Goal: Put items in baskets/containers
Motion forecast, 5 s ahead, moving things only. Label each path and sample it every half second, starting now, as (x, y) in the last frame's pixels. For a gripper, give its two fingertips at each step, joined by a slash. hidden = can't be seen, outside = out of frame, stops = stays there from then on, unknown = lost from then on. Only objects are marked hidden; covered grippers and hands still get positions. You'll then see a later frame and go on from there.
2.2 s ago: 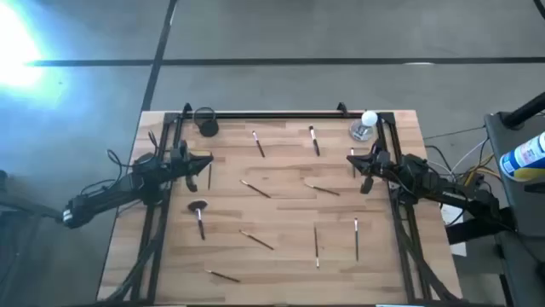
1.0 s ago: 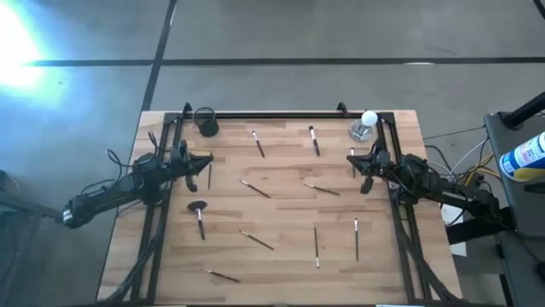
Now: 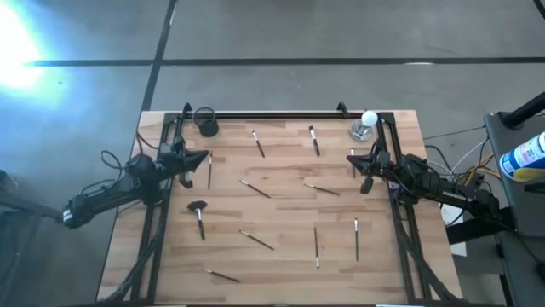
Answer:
robot's left gripper: (211, 153)/(211, 153) (210, 145)/(210, 145) (221, 144)/(221, 144) (220, 179)/(220, 179) (197, 205)/(200, 205) (200, 208)/(207, 207) (195, 209)/(205, 209) (192, 209)/(201, 207) (199, 202)/(201, 202) (206, 174)/(206, 174) (203, 120)/(203, 120)

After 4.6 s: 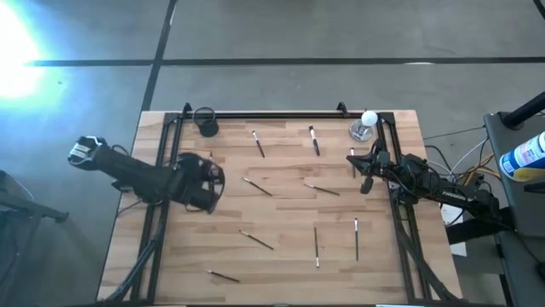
robot's left gripper: (208, 161)/(209, 161) (208, 114)/(208, 114) (194, 88)/(194, 88) (197, 102)/(197, 102) (198, 106)/(202, 106) (198, 104)/(203, 105) (231, 145)/(231, 145) (236, 157)/(236, 157) stops
robot's right gripper: (347, 158)/(347, 158) (347, 158)/(347, 158) (347, 158)/(347, 158) (347, 158)/(347, 158) (347, 158)/(347, 158) (347, 158)/(347, 158) (347, 158)/(347, 158) (354, 148)/(354, 148) (347, 134)/(347, 134) (320, 134)/(321, 134) (311, 135)/(315, 133)

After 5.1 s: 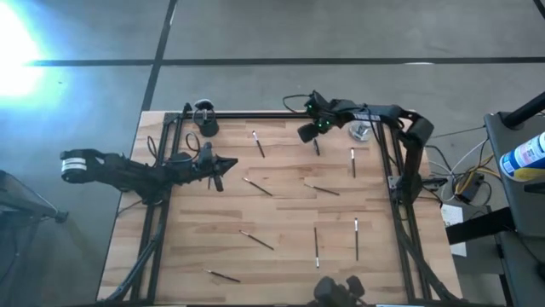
thick black makeup brush: (314, 141) (314, 141) (309, 148) (295, 159) (286, 166) (285, 164) (282, 158) hidden hidden hidden hidden
robot's left gripper: (238, 161)/(238, 161) (238, 163)/(238, 163) (241, 160)/(242, 161) (265, 159)/(266, 164) (281, 155)/(281, 161) (288, 154)/(288, 159) (286, 152)/(286, 153) (247, 129)/(248, 130) (203, 105)/(204, 105) (199, 102)/(200, 102) (199, 109)/(202, 109)
robot's right gripper: (310, 133)/(315, 131) (309, 131)/(311, 130) (300, 132)/(300, 132) (284, 148)/(284, 148) (282, 151)/(282, 151) (282, 149)/(282, 149) (282, 151)/(282, 148) (293, 152)/(293, 149) (297, 155)/(297, 155) stops

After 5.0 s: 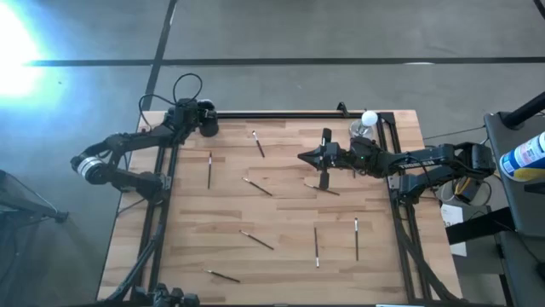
thin black makeup brush: (322, 189) (322, 189) (322, 189) (322, 189) (322, 189) (322, 189) (322, 188) (314, 187) (310, 181) (308, 177) (307, 175)
robot's left gripper: (199, 109)/(202, 109) (202, 105)/(205, 105) (238, 144)/(238, 144) (246, 158)/(246, 158) (264, 170)/(264, 170) (265, 173)/(265, 173) (266, 169)/(266, 169) (270, 164)/(271, 167) (290, 174)/(290, 179) (299, 171)/(299, 177) (308, 169)/(308, 175)
robot's right gripper: (298, 156)/(298, 156) (296, 156)/(296, 156) (301, 170)/(301, 170) (311, 178)/(311, 177) (309, 187)/(311, 181) (306, 188)/(308, 184) (309, 185)/(309, 185) (306, 181)/(306, 181) (312, 170)/(312, 170) (310, 167)/(310, 167) (309, 165)/(309, 165)

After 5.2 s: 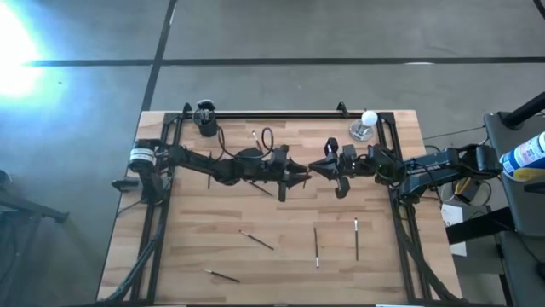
thin black makeup brush: (307, 175) (302, 170) hidden hidden hidden hidden hidden hidden (205, 119) stops
robot's left gripper: (311, 170)/(311, 176) (308, 167)/(309, 168) (275, 154)/(276, 155) (218, 108)/(219, 109) (207, 101)/(207, 101) (209, 106)/(210, 106) (206, 108)/(210, 109) (227, 120)/(228, 121) (239, 159)/(239, 159) (241, 163)/(241, 163) (242, 164)/(242, 164)
robot's right gripper: (309, 165)/(309, 165) (310, 166)/(309, 164) (309, 169)/(309, 166) (310, 167)/(310, 167) (310, 168)/(310, 168) (310, 168)/(310, 168) (310, 168)/(310, 168) (310, 165)/(310, 165) (313, 176)/(313, 176) (341, 204)/(341, 204) (357, 221)/(361, 221)

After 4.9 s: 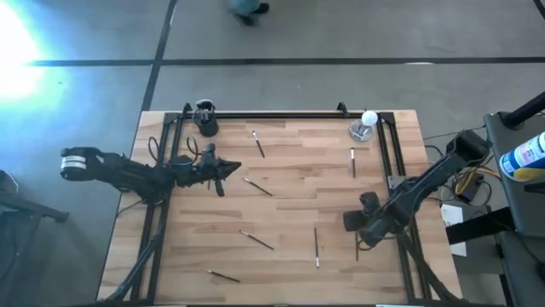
thin black makeup brush: (357, 240) (357, 240) (357, 240) (355, 240) (350, 232) (322, 205) (307, 187) (297, 182) (292, 181) (278, 171) (250, 142)
robot's left gripper: (242, 164)/(242, 164) (242, 164)/(242, 164) (242, 164)/(242, 164) (242, 164)/(242, 164) (243, 161)/(243, 161) (255, 164)/(257, 169) (289, 174)/(290, 181) (297, 174)/(298, 181) (298, 176)/(298, 177) (283, 164)/(283, 165) (254, 133)/(254, 133)
robot's right gripper: (355, 220)/(358, 220) (356, 220)/(361, 220) (352, 220)/(358, 219) (348, 219)/(352, 218) (340, 213)/(340, 213) (314, 192)/(314, 192) (304, 176)/(304, 176) (296, 170)/(296, 169) (291, 167)/(291, 167) (301, 172)/(301, 166) (310, 176)/(310, 176)

